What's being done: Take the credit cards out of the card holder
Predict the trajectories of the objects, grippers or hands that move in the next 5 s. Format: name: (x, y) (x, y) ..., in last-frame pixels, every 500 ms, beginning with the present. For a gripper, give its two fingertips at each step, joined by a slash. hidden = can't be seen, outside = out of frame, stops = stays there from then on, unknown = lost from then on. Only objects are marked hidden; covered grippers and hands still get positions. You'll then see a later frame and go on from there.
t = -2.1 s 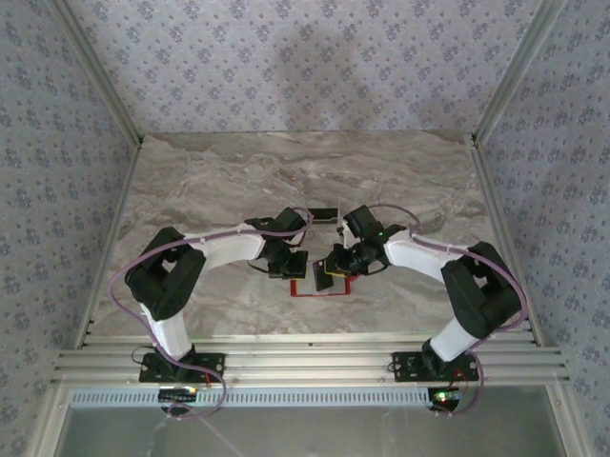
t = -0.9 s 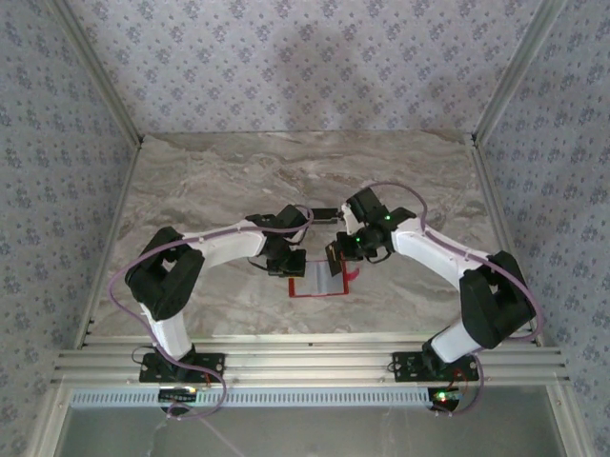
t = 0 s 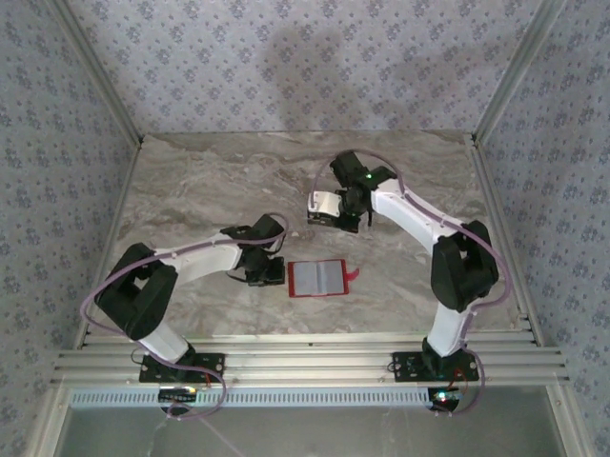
robot's left gripper: (277, 283)/(280, 282) (266, 283)/(270, 283) (264, 282)/(268, 282) (265, 283)/(269, 282) (266, 282)/(270, 281) (277, 277)/(278, 277) (290, 275)/(290, 274) stops
robot's right gripper: (336, 222)/(336, 222) (326, 204)/(326, 204) (325, 210)/(325, 210) (326, 215)/(326, 212) (327, 202)/(327, 197) (329, 195)/(331, 189) (333, 210)/(336, 208) (322, 245)/(325, 245) (311, 261)/(314, 262) (302, 274)/(306, 275) (297, 278)/(300, 279)

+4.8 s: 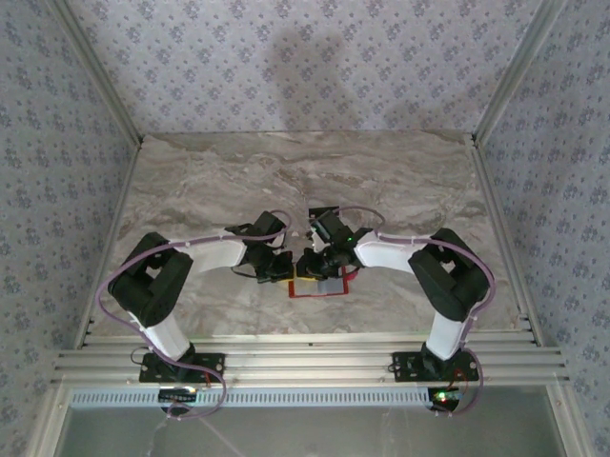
robot's right gripper: (298, 276)/(302, 277) (297, 278)/(301, 279) (305, 279)/(309, 279) (318, 278)/(328, 278) (326, 277)/(338, 276) (337, 271)/(349, 270) (322, 268)/(333, 269) (308, 270)/(317, 271) (307, 272)/(316, 274) (310, 274)/(318, 275) (313, 274)/(322, 276)

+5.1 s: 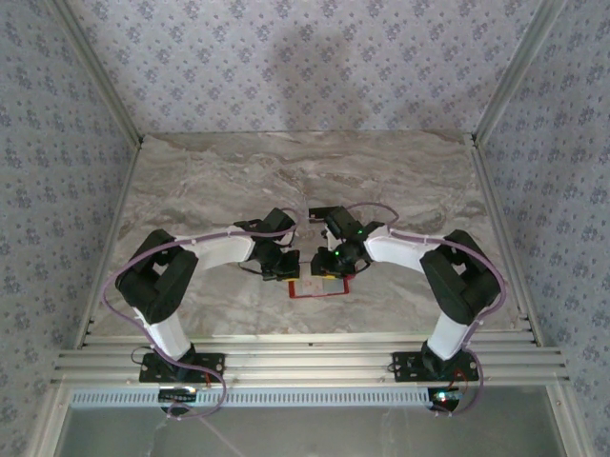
white credit card: (312, 279) (312, 279) (313, 279) (314, 279) (312, 278) (319, 275) (326, 271) (332, 259) (330, 229) (325, 205) (323, 195)
robot's left gripper: (296, 278)/(296, 278) (297, 279)/(298, 279) (302, 279)/(302, 279) (303, 279)/(303, 279) (303, 279)/(303, 279) (302, 279)/(302, 279) (300, 277)/(300, 277) (297, 270)/(298, 269) (286, 277)/(288, 277) (277, 278)/(280, 278) (272, 278)/(274, 277)
robot's right gripper: (314, 274)/(323, 275) (317, 273)/(325, 275) (319, 276)/(327, 277) (314, 274)/(322, 276) (316, 272)/(318, 273) (327, 268)/(329, 268) (332, 268)/(332, 268) (335, 259)/(336, 259) (332, 221)/(332, 221) (334, 208)/(334, 207) (328, 194)/(328, 194)

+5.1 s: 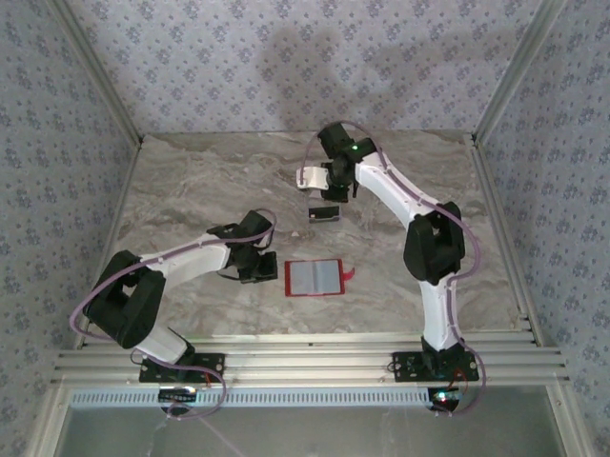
black credit card: (324, 213) (324, 213) (326, 216) (328, 220) (330, 223) stops
white credit card: (322, 193) (320, 201) (323, 205) (326, 209) (329, 213) (329, 215) (329, 215) (329, 212) (329, 211) (329, 215) (330, 217)
clear plastic card stand: (324, 215) (324, 215) (326, 218) (328, 221) (330, 224) stops
robot's right gripper: (326, 194)/(326, 193) (322, 200)/(322, 199) (326, 207)/(326, 207) (331, 212)/(331, 211) (334, 206)/(334, 202) (335, 215)/(335, 203) (331, 213)/(331, 200) (330, 203)/(330, 191) (330, 204)/(330, 192) (332, 199)/(334, 186) (333, 198)/(338, 192)

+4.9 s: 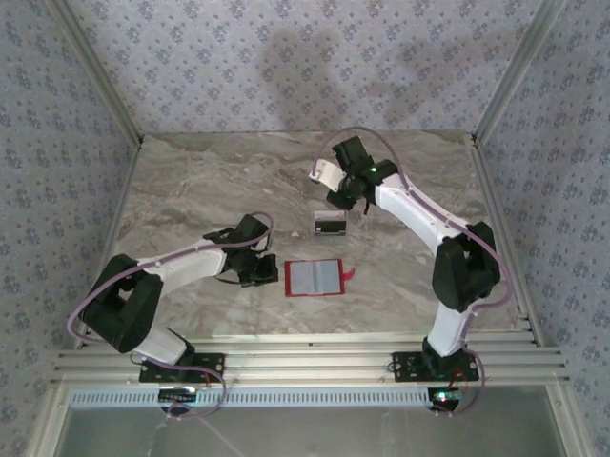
robot's left gripper: (274, 280)/(275, 280) (286, 279)/(286, 279) (287, 281)/(287, 281) (287, 281)/(288, 280) (287, 281)/(288, 280) (288, 281)/(288, 281) (288, 281)/(289, 281) (288, 281)/(289, 281) (290, 279)/(290, 279) (296, 275)/(297, 275) (296, 278)/(297, 278)
robot's right gripper: (334, 198)/(339, 190) (332, 217)/(336, 215) (318, 248)/(322, 248) (298, 278)/(301, 279) (294, 281)/(296, 282) (297, 280)/(304, 281) (311, 281)/(322, 281) (328, 282)/(342, 280) (340, 273)/(350, 272) (319, 269)/(327, 270) (307, 271)/(315, 273)

